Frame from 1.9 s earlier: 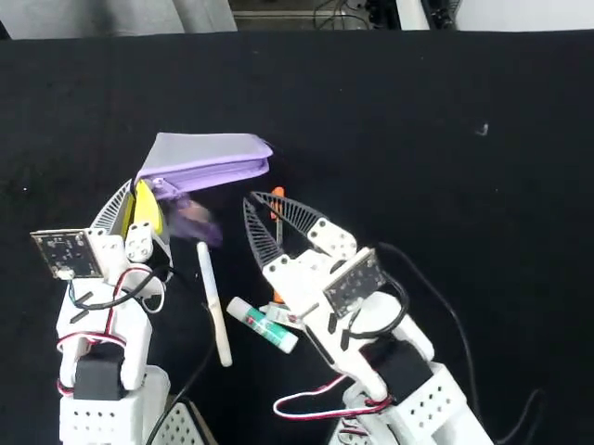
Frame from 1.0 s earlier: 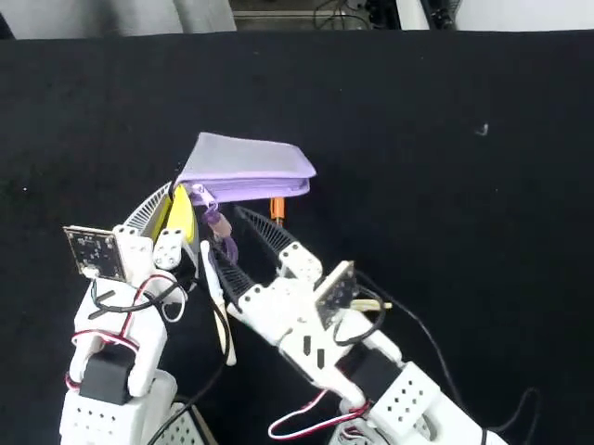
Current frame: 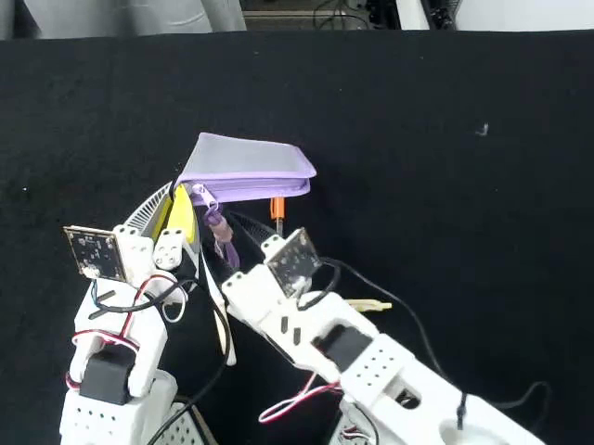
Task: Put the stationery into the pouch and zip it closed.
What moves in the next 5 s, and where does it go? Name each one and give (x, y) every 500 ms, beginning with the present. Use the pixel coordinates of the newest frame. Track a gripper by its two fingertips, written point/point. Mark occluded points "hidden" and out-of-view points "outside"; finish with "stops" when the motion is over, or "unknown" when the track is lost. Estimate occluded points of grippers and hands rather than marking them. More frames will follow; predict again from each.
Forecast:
purple mesh zipper pouch: (245, 170) (245, 170) (242, 171) (228, 169) (213, 168) (212, 168) (215, 170) (232, 176) (236, 175) (240, 175) (243, 180)
left gripper: (172, 182)/(180, 184) (172, 182)/(180, 184) (167, 182)/(175, 184) (153, 180)/(162, 182) (139, 178)/(148, 179) (138, 177)/(147, 179) (139, 179)/(152, 181) (149, 186)/(183, 189) (165, 179)/(199, 181) (179, 173)/(209, 175) (180, 173)/(189, 175)
right gripper: (201, 243)/(224, 210) (205, 227)/(224, 210) (204, 229)/(219, 216) (242, 208)/(258, 197) (280, 186)/(297, 178) (292, 189)/(308, 181) (301, 192)/(317, 183) (301, 195)/(317, 184) (295, 200)/(311, 190) (291, 205)/(311, 192) (293, 203)/(340, 177)

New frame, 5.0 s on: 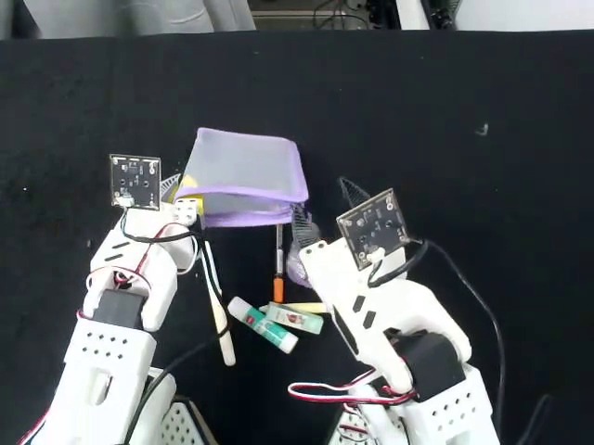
purple mesh zipper pouch: (243, 180) (192, 155) (152, 139) (131, 126) (126, 120) (125, 120) (158, 121) (199, 122) (224, 130) (238, 143) (244, 148)
orange-capped marker: (278, 244) (278, 244) (278, 244) (278, 244) (278, 244) (284, 239) (313, 187) (349, 124) (339, 85) (299, 63) (266, 67)
left gripper: (180, 173)/(189, 175) (124, 157)/(134, 157) (93, 151)/(102, 150) (82, 139)/(91, 137) (78, 135)/(86, 130) (77, 134)/(85, 130) (109, 134)/(117, 129) (148, 133)/(158, 128) (173, 137)/(182, 132) (188, 144)/(197, 140) (194, 146)/(204, 143)
right gripper: (293, 203)/(340, 177) (296, 196)/(345, 170) (288, 197)/(332, 177) (266, 206)/(305, 190) (262, 212)/(294, 197) (274, 209)/(289, 204) (306, 155)/(321, 152) (343, 88)/(363, 85) (333, 46)/(358, 42) (293, 22)/(322, 14) (259, 34)/(289, 24)

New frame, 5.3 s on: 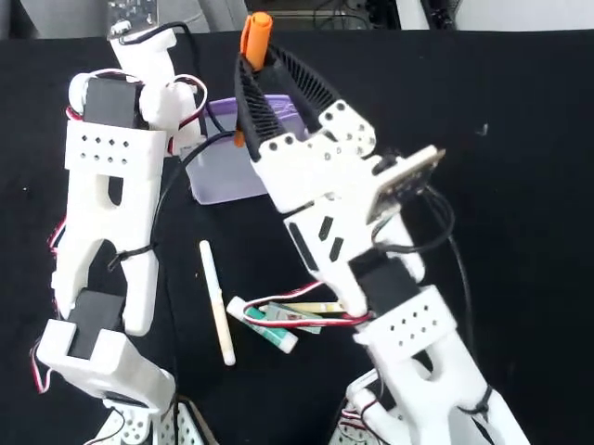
purple mesh zipper pouch: (244, 148) (244, 148) (244, 148) (242, 148) (231, 142) (212, 133) (190, 122) (168, 112) (160, 108) stops
orange-capped marker: (250, 81) (254, 80) (255, 78) (237, 133) (208, 175) (185, 174) (166, 165) (146, 156) (138, 152) stops
left gripper: (195, 146)/(204, 143) (194, 147)/(203, 144) (194, 147)/(203, 144) (192, 146)/(202, 143) (178, 144)/(188, 140) (158, 141)/(167, 136) (137, 135)/(146, 130) (117, 130)/(125, 124) (109, 128)/(117, 122) stops
right gripper: (240, 56)/(269, 44) (244, 57)/(273, 45) (245, 51)/(272, 41) (235, 61)/(271, 43) (244, 63)/(294, 40) (243, 104)/(293, 81) (224, 177)/(266, 155) (205, 251)/(238, 230) (198, 279)/(224, 261) (198, 275)/(217, 262) (199, 271)/(211, 264)

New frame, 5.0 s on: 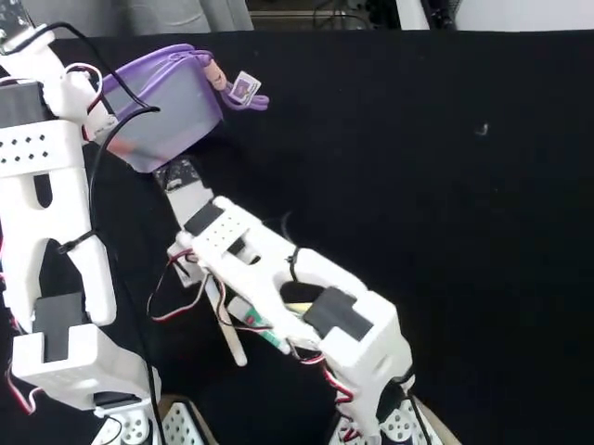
purple mesh zipper pouch: (160, 108) (190, 121) (221, 134) (246, 144) (248, 143) (246, 142) (240, 142) (237, 141) (225, 138) (200, 133) (186, 131)
orange-capped marker: (138, 152) (165, 161) (192, 171) (213, 178) (213, 178) (211, 177) (205, 173) (202, 172) (191, 171) (167, 168) (155, 166)
white and cream pen: (219, 307) (252, 224) (285, 142) (309, 76) (300, 80) (284, 96) (273, 101) hidden hidden (192, 157) (179, 155)
left gripper: (109, 129)/(117, 122) (140, 135)/(148, 130) (171, 141)/(180, 137) (196, 146)/(205, 143) (198, 146)/(207, 143) (196, 146)/(205, 142) (189, 144)/(198, 140) (186, 143)/(196, 139) (174, 140)/(183, 135) (147, 134)/(157, 129) (134, 131)/(143, 124)
right gripper: (199, 271)/(211, 264) (239, 185)/(257, 180) (280, 99)/(304, 95) (312, 34)/(340, 32) (303, 54)/(332, 52) (284, 76)/(316, 72) (277, 76)/(307, 71) (247, 92)/(284, 80) (246, 92)/(304, 65) (263, 106)/(338, 65) (273, 205)/(324, 168)

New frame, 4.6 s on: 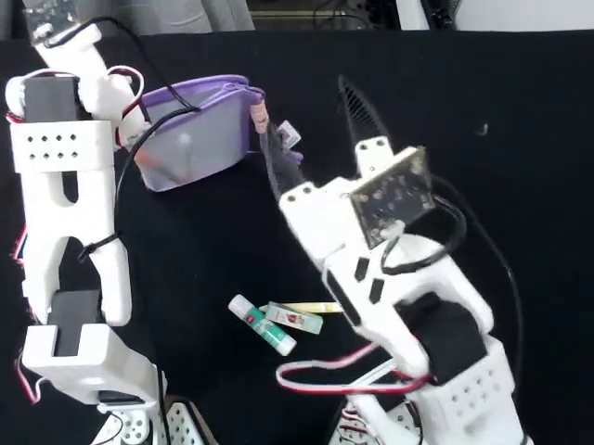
purple mesh zipper pouch: (193, 133) (185, 131) (185, 131) (185, 131) (185, 131) (185, 131) (185, 131) (185, 131) (190, 131) (192, 131) (217, 140)
orange-capped marker: (161, 168) (154, 166) (154, 166) (154, 166) (154, 166) (154, 166) (154, 166) (154, 166) (157, 167) (158, 167) (181, 174)
white and cream pen: (186, 156) (177, 155) (177, 155) (177, 155) (177, 155) (177, 155) (177, 155) (177, 155) (182, 155) (183, 155) (207, 164)
yellow pen: (325, 306) (325, 306) (325, 306) hidden hidden hidden hidden (346, 204) (318, 86) (335, 32) (296, 49)
green and white glue stick: (263, 324) (263, 324) (263, 324) (263, 324) (263, 324) (260, 328) (250, 340) (247, 344) stops
green eraser: (294, 318) (294, 318) (294, 318) (294, 318) hidden hidden (293, 338) stops
left gripper: (140, 133)/(149, 128) (133, 130)/(141, 123) (133, 130)/(141, 123) (133, 130)/(141, 123) (133, 130)/(141, 123) (133, 130)/(141, 123) (133, 130)/(141, 123) (133, 130)/(141, 123) (142, 132)/(150, 125) (144, 132)/(152, 125) (168, 139)/(177, 134)
right gripper: (264, 119)/(340, 76) (276, 227)/(320, 191) (314, 305)/(325, 271) (320, 318)/(326, 291) (321, 320)/(326, 294) (322, 319)/(326, 298) (331, 287)/(335, 276) (342, 210)/(353, 198) (314, 94)/(331, 84) (309, 44)/(336, 43) (271, 65)/(296, 63)

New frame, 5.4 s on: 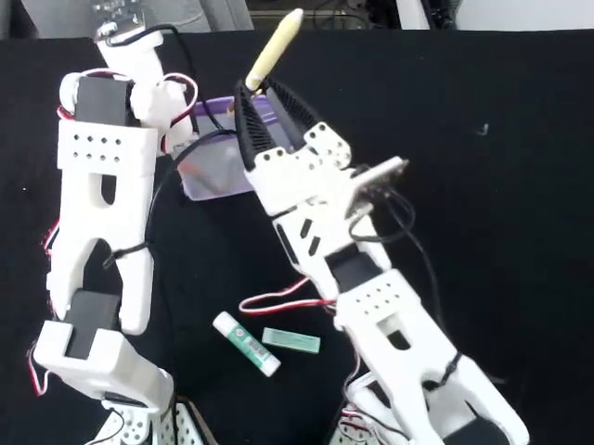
purple mesh zipper pouch: (238, 147) (237, 147) (232, 144) (214, 132) (192, 116) (181, 105) (171, 98) (171, 98) (171, 98) (182, 103) (193, 108)
orange-capped marker: (200, 179) (200, 179) (196, 178) (181, 170) (163, 161) (150, 152) (145, 146) (145, 146) (145, 146) (152, 149) (159, 152)
white and cream pen: (226, 171) (226, 171) (227, 168) (222, 154) (211, 135) (199, 124) (189, 118) (189, 118) (189, 118) (196, 122) (203, 125)
yellow pen: (265, 63) (243, 75) hidden hidden (177, 152) (164, 144) (158, 140) (158, 140) (158, 140) (167, 142) (176, 143)
left gripper: (187, 145)/(197, 141) (186, 146)/(195, 142) (181, 144)/(190, 140) (162, 139)/(171, 133) (139, 131)/(147, 124) (126, 121)/(134, 115) (118, 114)/(125, 108) (117, 113)/(124, 107) (117, 113)/(124, 107) (132, 116)/(140, 110) (148, 118)/(156, 113)
right gripper: (240, 83)/(265, 79) (228, 90)/(249, 83) (217, 90)/(251, 69) (231, 85)/(278, 50) (254, 106)/(302, 65) (255, 225)/(292, 188) (265, 326)/(278, 289) (275, 354)/(280, 322) (278, 352)/(282, 327) (289, 265)/(296, 245) (299, 177)/(311, 163)

